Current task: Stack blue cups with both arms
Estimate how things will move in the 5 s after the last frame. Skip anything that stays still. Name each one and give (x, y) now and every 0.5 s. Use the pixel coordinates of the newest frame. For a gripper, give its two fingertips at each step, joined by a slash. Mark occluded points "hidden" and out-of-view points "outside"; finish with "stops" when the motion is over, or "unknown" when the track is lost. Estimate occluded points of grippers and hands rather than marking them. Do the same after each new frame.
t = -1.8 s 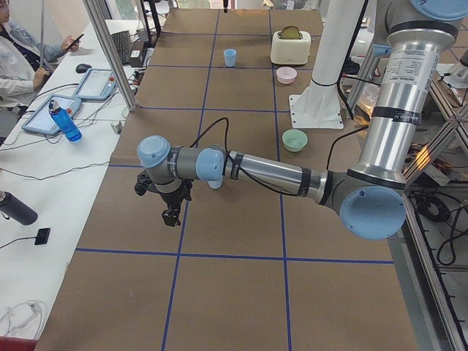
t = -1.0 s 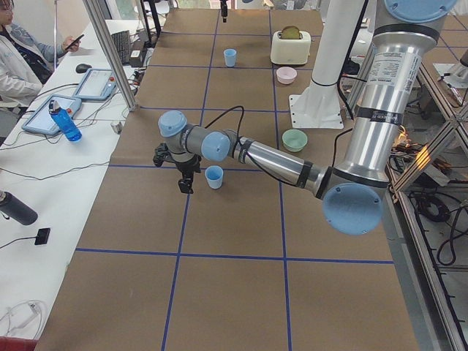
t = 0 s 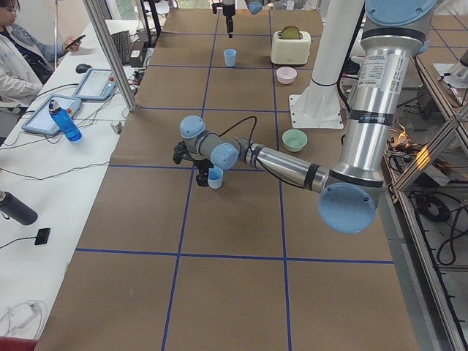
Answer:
light blue cup: (214, 177) (215, 176) (215, 175) (216, 171) (216, 151) (216, 130) (216, 111) (224, 105) (230, 101) stops
robot's left gripper: (207, 185)/(212, 169) (211, 184)/(215, 172) (211, 188)/(214, 177) (214, 179)/(214, 178) (208, 162)/(208, 162) (207, 131)/(207, 131) (215, 114)/(215, 114) (226, 106)/(226, 106) (230, 104)/(230, 104) stops
robot's right gripper: (230, 38)/(229, 33) (231, 41)/(229, 36) (231, 42)/(229, 37) (231, 42)/(229, 37) (231, 44)/(229, 39) (231, 48)/(229, 43) (230, 50)/(228, 45) (229, 52)/(227, 47) (229, 54)/(228, 50) stops

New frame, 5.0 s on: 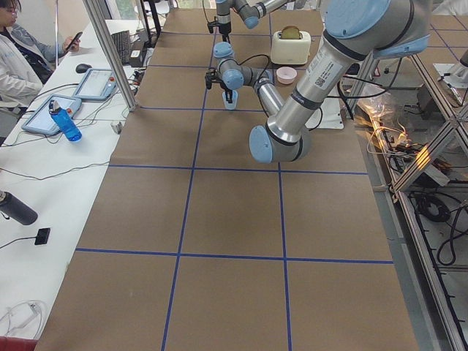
light blue cup: (227, 56) (222, 55) (216, 54) (218, 59) (220, 65) (221, 70) (227, 79) (230, 86) (230, 88) (230, 91) (229, 98)
robot's left gripper: (231, 103)/(231, 103) (231, 104)/(231, 103) (230, 105)/(230, 105) (229, 106)/(229, 101) (224, 106)/(225, 93) (213, 119)/(215, 104) (206, 129)/(210, 115) (206, 133)/(210, 118) stops
robot's right gripper: (227, 54)/(227, 53) (221, 52)/(221, 52) (215, 49)/(215, 49) (211, 49)/(211, 49) (212, 53)/(212, 53) (219, 65)/(219, 65) (226, 75)/(226, 75) (228, 82)/(228, 82) (229, 84)/(228, 84) (229, 85)/(229, 85) (225, 86)/(224, 81)

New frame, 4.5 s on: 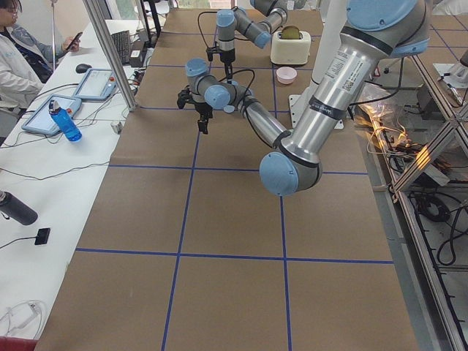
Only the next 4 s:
robot's left gripper: (206, 134)/(211, 119) (206, 133)/(211, 119) (204, 133)/(209, 118) (195, 145)/(202, 129) (180, 169)/(190, 153) (172, 190)/(183, 171) (174, 207)/(183, 187) (184, 223)/(191, 202) (190, 231)/(197, 209)
robot's right gripper: (229, 85)/(229, 85) (225, 86)/(223, 80) (209, 69)/(209, 61) (200, 53)/(201, 45) (201, 31)/(202, 23) (209, 13)/(210, 6) (223, 5)/outside (229, 5)/outside (229, 5)/outside

